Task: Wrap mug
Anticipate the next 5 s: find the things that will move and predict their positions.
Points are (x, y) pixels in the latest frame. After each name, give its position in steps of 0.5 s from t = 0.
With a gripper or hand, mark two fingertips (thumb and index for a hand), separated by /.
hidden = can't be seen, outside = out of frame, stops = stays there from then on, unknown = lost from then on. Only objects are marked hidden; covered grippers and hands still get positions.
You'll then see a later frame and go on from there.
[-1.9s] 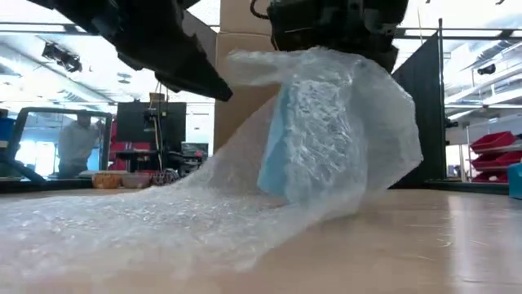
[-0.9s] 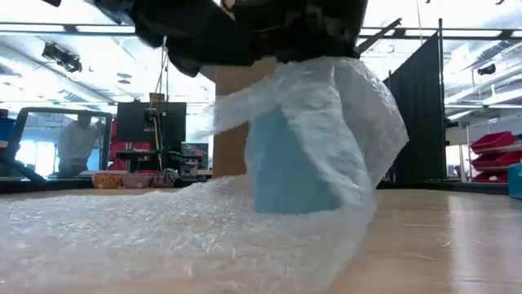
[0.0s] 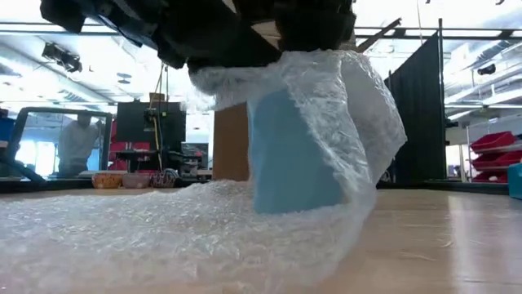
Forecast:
light blue mug: (307, 149) (309, 150) (306, 152) (290, 156) (286, 155) (287, 155) (290, 153) stops
bubble wrap sheet: (214, 198) (215, 200) (216, 199) (215, 182) (219, 170) (214, 175) (206, 179) (204, 180) stops
left gripper: (281, 59)/(265, 72) (280, 73)/(265, 85) (278, 81)/(266, 89) (268, 56)/(262, 61) (244, 26)/(238, 31) (242, 25)/(237, 31) (255, 71)/(244, 77) (262, 75)/(248, 92) (264, 80)/(248, 96) stops
right gripper: (310, 88)/(321, 87) (319, 61)/(330, 59) (319, 54)/(328, 51) (288, 104)/(294, 101) (277, 85)/(283, 83) (290, 116)/(300, 114) (298, 119)/(307, 118) (300, 118)/(310, 117) (284, 85)/(292, 83) (301, 99)/(311, 97) (304, 100)/(314, 99)

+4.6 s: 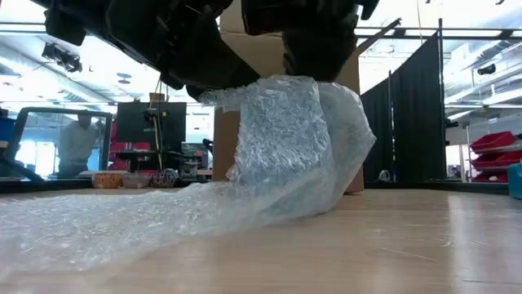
bubble wrap sheet: (201, 182) (201, 182) (201, 182) (199, 183) (196, 185) (205, 174) (208, 174) (207, 178) stops
left gripper: (265, 82)/(248, 96) (263, 82)/(246, 96) (263, 84)/(245, 98) (263, 82)/(245, 100) (263, 82)/(245, 100) (248, 60)/(239, 69) (233, 69)/(228, 76) (233, 102)/(228, 110) (240, 117)/(235, 125) (237, 115)/(231, 123) (227, 109)/(221, 118)
right gripper: (307, 105)/(316, 103) (304, 99)/(314, 97) (294, 85)/(303, 83) (298, 93)/(308, 91) (290, 88)/(300, 87) (297, 110)/(308, 109) (296, 112)/(307, 111) (286, 95)/(295, 94) (249, 71)/(257, 71) (215, 58)/(223, 59) (242, 77)/(251, 78)

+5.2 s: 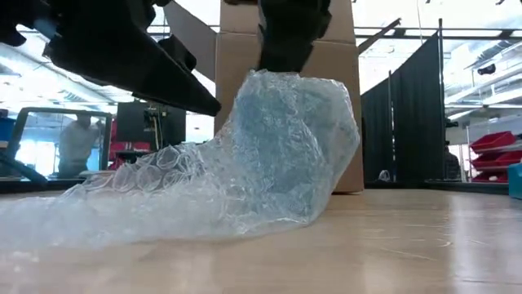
light blue mug: (292, 152) (293, 152) (294, 153) (294, 153) (296, 153) (302, 149) (301, 153) (303, 153) (320, 149) (324, 153) (324, 153)
bubble wrap sheet: (207, 179) (207, 179) (208, 180) (208, 180) (207, 181) (202, 177) (210, 185) (210, 185) (220, 183) stops
left gripper: (221, 106)/(215, 115) (228, 81)/(223, 89) (240, 51)/(235, 60) outside outside (218, 88)/(212, 99) (246, 139)/(237, 150) (249, 144)/(240, 155) (272, 157)/(263, 165) (250, 149)/(241, 159) outside
right gripper: (265, 91)/(276, 91) (279, 98)/(289, 98) (246, 69)/(254, 70) (243, 88)/(254, 91) (295, 124)/(307, 124) (293, 120)/(304, 119) (282, 81)/(290, 80) (316, 109)/(326, 108) (325, 123)/(334, 121) (294, 93)/(303, 91) outside

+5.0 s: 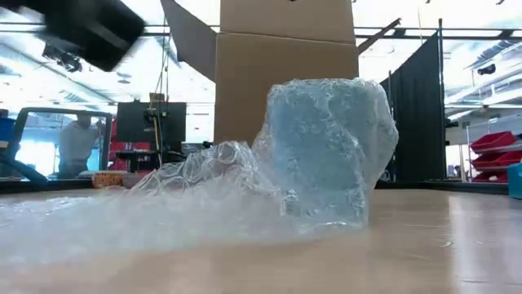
bubble wrap sheet: (223, 183) (223, 183) (223, 183) (222, 183) (213, 181) (204, 180) (206, 180) (219, 184) (224, 181) (229, 177) (236, 149)
left gripper: outside (39, 98)/(33, 101) (62, 151)/(54, 154) (77, 192)/(67, 196) (57, 190)/(46, 193) (37, 188)/(24, 189) (29, 173)/(12, 184) (91, 191)/(80, 194) outside outside outside
right gripper: outside outside outside outside outside (106, 127)/(137, 109) (110, 114)/(150, 116) (114, 113)/(152, 116) (72, 160)/(106, 158) (29, 208)/(60, 200) (51, 171)/(77, 159)

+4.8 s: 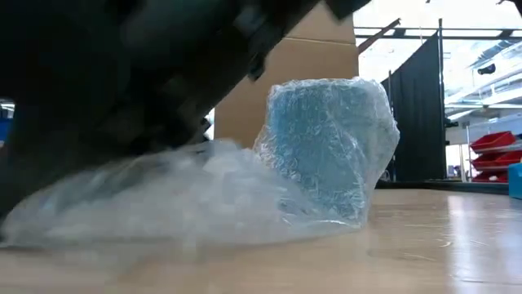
bubble wrap sheet: (232, 176) (242, 109) (273, 118) (235, 128) (196, 137) (181, 140) (191, 137) (202, 135) (208, 137) stops
right gripper: (4, 237)/(33, 225) (121, 72)/(143, 60) outside outside (249, 37)/(259, 31) (258, 59)/(271, 52) (309, 73)/(321, 69) (349, 76)/(361, 75) (354, 75)/(367, 74) stops

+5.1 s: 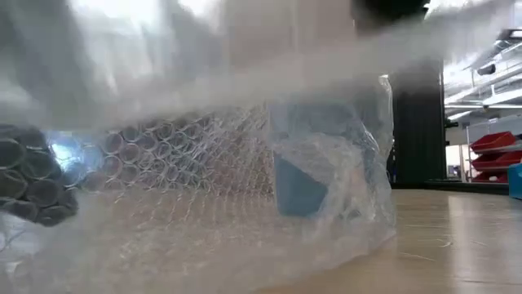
bubble wrap sheet: (212, 140) (220, 157) (232, 171) (245, 162) (252, 160) (249, 165) (287, 98) (314, 106) (320, 107) (325, 109) (330, 119)
left gripper: (77, 209)/(51, 225) (10, 253)/(0, 265) (64, 244)/(24, 252) outside outside (251, 127)/(196, 167) (273, 20)/(261, 29) (277, 7)/(265, 18) (283, 11)/(265, 31) (289, 16)/(266, 43) (295, 51)/(276, 72)
right gripper: (356, 78)/(368, 76) (356, 82)/(368, 80) (352, 85)/(365, 83) (346, 75)/(359, 75) (323, 77)/(337, 77) (326, 102)/(339, 102) (320, 100)/(333, 100) (316, 90)/(329, 90) (317, 69)/(330, 69) (318, 45)/(331, 45) outside
human hand: outside outside outside outside outside outside (82, 126)/(64, 113) (73, 126)/(59, 114) stops

